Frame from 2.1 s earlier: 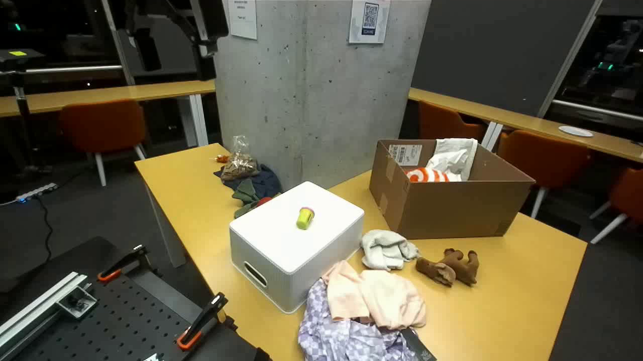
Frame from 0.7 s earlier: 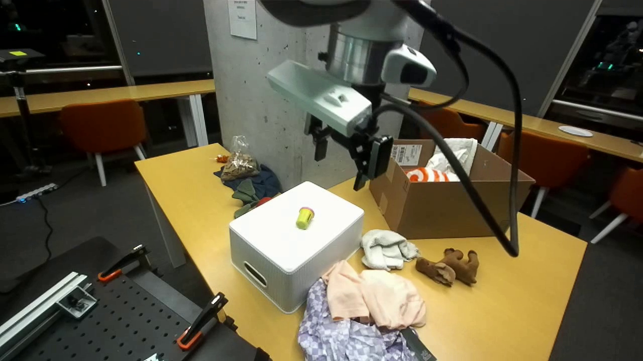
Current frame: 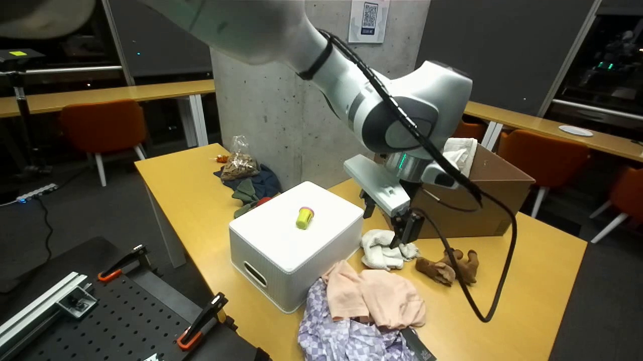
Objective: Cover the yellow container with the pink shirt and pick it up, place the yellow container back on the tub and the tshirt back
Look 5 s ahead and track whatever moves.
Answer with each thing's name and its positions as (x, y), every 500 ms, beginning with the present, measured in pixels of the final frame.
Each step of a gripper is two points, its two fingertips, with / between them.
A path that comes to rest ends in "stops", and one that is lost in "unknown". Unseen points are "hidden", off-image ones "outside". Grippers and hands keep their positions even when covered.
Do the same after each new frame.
pink shirt: (374, 297) (374, 297) (374, 297) (374, 297) (374, 297) (374, 297) (374, 297) (373, 299) (373, 298) (373, 285) (373, 265)
gripper: (393, 247)/(368, 220) (388, 254)/(369, 230) (388, 257)/(371, 234) (381, 269)/(365, 246) (378, 281)/(363, 258) (385, 291)/(369, 269) (379, 321)/(364, 297) (376, 315)/(369, 304) (380, 299)/(380, 299) (396, 272)/(396, 272) (399, 216)/(399, 216)

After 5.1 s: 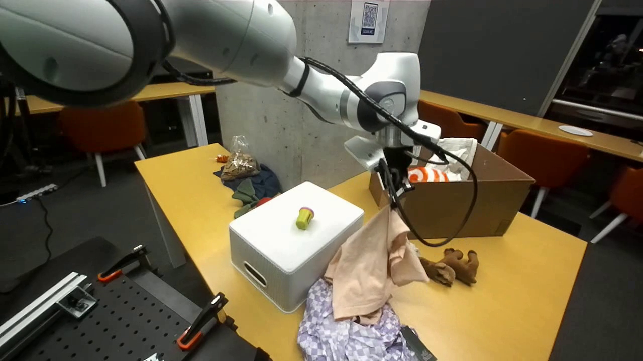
pink shirt: (373, 263) (354, 243) (320, 227) (297, 240) stops
gripper: (396, 209)/(396, 209) (352, 172)/(352, 172) (289, 160)/(289, 160) (240, 153)/(233, 153) (267, 160)/(250, 158) (314, 181)/(287, 173) (304, 187)/(274, 177) (304, 201)/(275, 193) (311, 218)/(283, 208) (312, 227)/(285, 218) (309, 229)/(285, 220)

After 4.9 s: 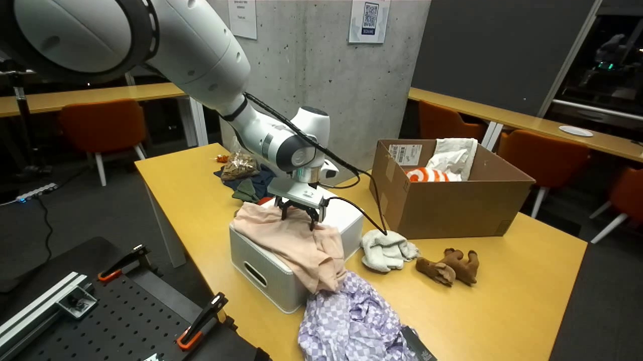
pink shirt: (295, 242) (297, 242) (296, 240) (295, 237) (300, 239) (306, 237) (325, 188) (327, 146) (320, 149) (305, 167) (294, 194)
gripper: (311, 228)/(285, 219) (304, 228)/(290, 224) (300, 225)/(286, 221) (298, 222)/(285, 219) (309, 228)/(296, 224) (316, 210)/(302, 206) (342, 153)/(325, 151) (346, 100)/(327, 100) (340, 102)/(321, 102) (327, 118)/(309, 118) (304, 160)/(288, 158)

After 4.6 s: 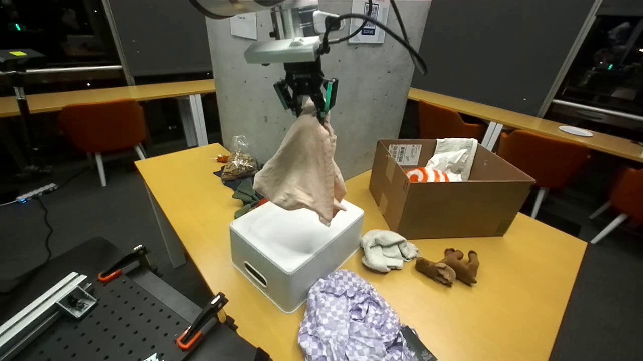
pink shirt: (301, 170) (292, 200) (282, 229) (280, 236) (280, 237) (281, 236) (281, 235) (292, 200) (313, 156) (327, 162) (329, 214)
small yellow container: hidden hidden hidden hidden hidden hidden hidden (318, 224) (308, 223) stops
gripper: (322, 125)/(305, 124) (301, 169)/(285, 168) (299, 207)/(285, 205) (305, 221)/(291, 218) (313, 217)/(288, 212) (310, 224)/(290, 219) (300, 220)/(295, 218) (310, 174)/(306, 173) (334, 104)/(328, 104) (352, 103)/(347, 103) (368, 181)/(362, 180)

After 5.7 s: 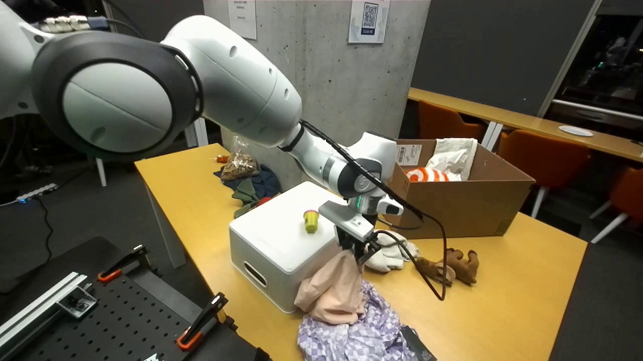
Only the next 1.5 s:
pink shirt: (333, 290) (346, 294) stops
gripper: (354, 268)/(347, 262) (383, 249)/(360, 235) (362, 195)/(335, 183) (337, 185)/(310, 173)

